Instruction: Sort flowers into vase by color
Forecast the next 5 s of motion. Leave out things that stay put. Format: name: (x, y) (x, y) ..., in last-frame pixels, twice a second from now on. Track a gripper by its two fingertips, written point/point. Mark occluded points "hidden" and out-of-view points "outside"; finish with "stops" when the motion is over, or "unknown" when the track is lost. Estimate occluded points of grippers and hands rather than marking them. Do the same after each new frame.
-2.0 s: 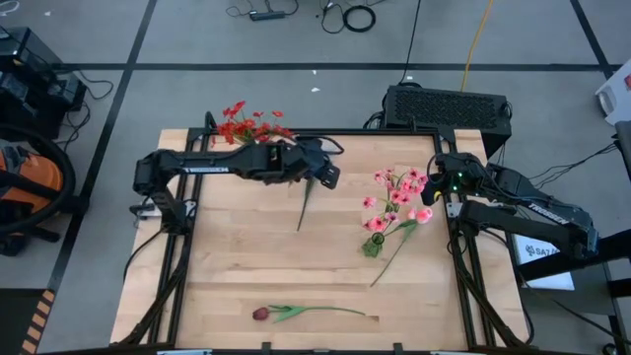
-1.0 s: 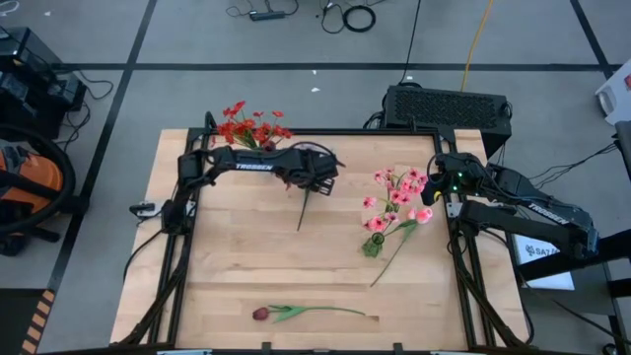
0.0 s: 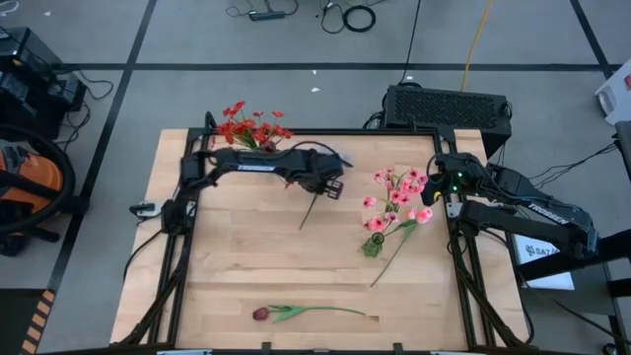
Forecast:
pale blue flower sprig: (321, 180) (330, 118) (340, 162) (308, 205) (340, 221) (372, 236) (390, 234) (395, 231) (396, 225) (394, 222) (392, 219)
robot's left gripper: (319, 188)/(320, 188) (323, 146)/(323, 146) (325, 184)/(326, 184) (300, 232)/(301, 232) (325, 274)/(325, 275) (373, 257)/(373, 258) (385, 236)/(385, 237) (387, 236)/(387, 237) (384, 235)/(384, 235) (380, 223)/(381, 228) (380, 222)/(381, 227)

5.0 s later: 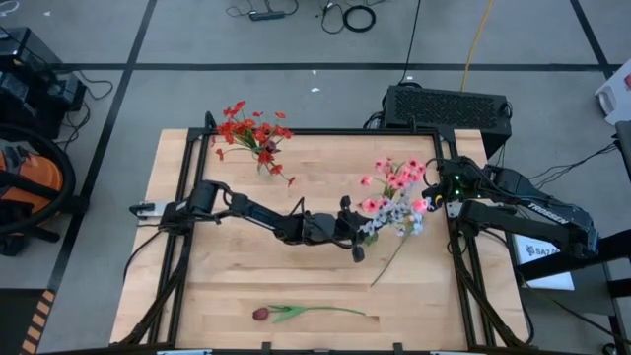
robot's left gripper: (380, 222)/(381, 227) (379, 221)/(383, 234) (368, 213)/(371, 227) (326, 206)/(332, 219) (294, 202)/(298, 216) (288, 201)/(293, 214) (293, 202)/(300, 213) (293, 210)/(300, 222) (292, 220)/(296, 233) stops
robot's right gripper: (423, 193)/(429, 190) (423, 193)/(429, 190) (422, 195)/(429, 191) (434, 194)/(440, 192) (454, 181)/(454, 181) (444, 200)/(445, 200) (445, 223)/(445, 223) (427, 259)/(427, 259) (410, 271)/(410, 271) (396, 252)/(406, 253) (395, 248)/(407, 251)

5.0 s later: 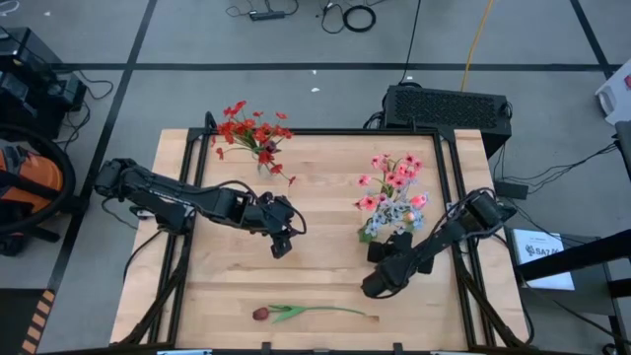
pink tulip: (405, 238) (402, 242) (406, 290) (380, 260) (363, 246) (351, 231) (344, 206) (347, 195) (335, 231) (315, 279) (309, 287)
robot's right gripper: (395, 248)/(407, 251) (401, 254)/(401, 254) (424, 295)/(424, 295) (390, 267)/(390, 267) (370, 246)/(370, 246) (360, 236)/(360, 236) (355, 211)/(355, 211) (354, 202)/(354, 202) (345, 239)/(345, 239) (332, 287)/(332, 287) (324, 297)/(324, 297)

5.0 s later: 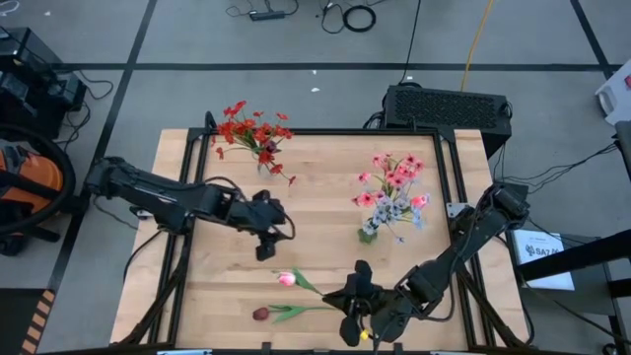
pale blue flower sprig: (391, 215) (391, 215) (391, 215) (394, 212) (398, 206) (399, 204) (399, 204) (400, 203) (401, 199) stops
pink tulip: (309, 287) (314, 264) (319, 240) (340, 223) (352, 219) (359, 232) (362, 235) (349, 218) (344, 213) (345, 212) (349, 214)
robot's left gripper: (286, 224)/(287, 238) (253, 218)/(252, 232) (246, 222)/(246, 236) (248, 216)/(249, 230) stops
robot's right gripper: (324, 297)/(324, 297) (291, 283)/(291, 283) (314, 243)/(314, 243) (348, 229)/(348, 229) (354, 219)/(354, 219) (359, 230)/(359, 230) (368, 236)/(368, 236) (355, 217)/(355, 217) (351, 213)/(351, 213) (353, 213)/(353, 213) (359, 216)/(359, 216)

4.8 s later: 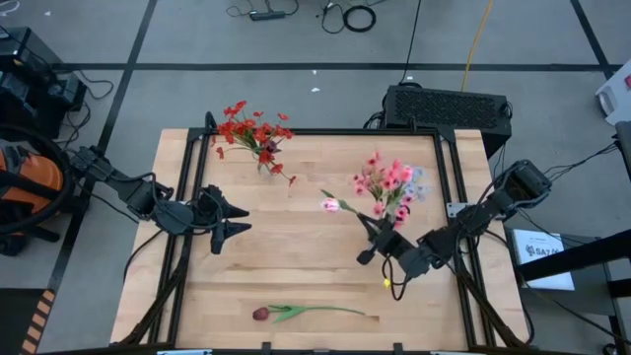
pink tulip: (348, 212) (350, 217) (356, 225) (364, 233) (365, 233) stops
robot's left gripper: (250, 214)/(252, 226) (250, 214)/(252, 226) (250, 214)/(252, 226) (260, 224)/(263, 235) (300, 234)/(303, 247) (322, 235)/(325, 249) (332, 239)/(335, 253) (325, 239)/(328, 253) (319, 247)/(323, 260) (277, 304)/(278, 316) (264, 321)/(264, 330)
robot's right gripper: (358, 214)/(358, 214) (361, 219)/(361, 219) (361, 227)/(362, 225) (363, 225)/(366, 221) (367, 228)/(370, 224) (371, 237)/(377, 227) (383, 253)/(388, 240) (393, 276)/(393, 276) (397, 289)/(397, 289) (401, 293)/(401, 293) (399, 294)/(399, 294)

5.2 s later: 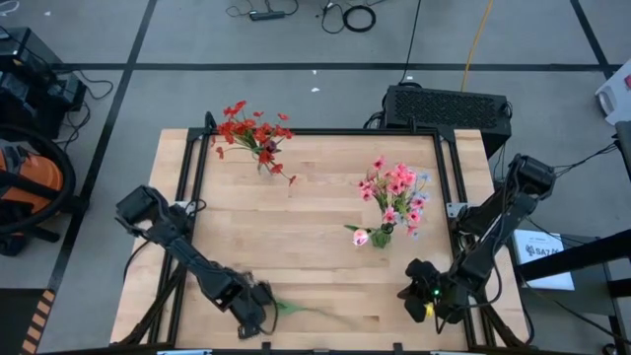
dark red tulip: (295, 309) (280, 291) (280, 291) (280, 291) (280, 291) (280, 291) (282, 288) (280, 266) (274, 222) (268, 178) (224, 154)
robot's left gripper: (256, 308)/(257, 317) (246, 261)/(252, 267) (262, 272)/(270, 272) (290, 294)/(298, 291) (281, 295)/(290, 293) (274, 290)/(283, 288) (274, 288)/(283, 286) (279, 265)/(280, 265) (291, 238)/(291, 238) (279, 186)/(279, 186) (242, 155)/(242, 155)
robot's right gripper: (398, 296)/(398, 296) (398, 294)/(398, 294) (399, 291)/(399, 291) (402, 288)/(402, 288) (404, 286)/(404, 286) (405, 284)/(405, 284) (405, 283)/(405, 283) (402, 280)/(402, 280) (403, 278)/(403, 278) (400, 274)/(400, 274) (394, 269)/(394, 269)

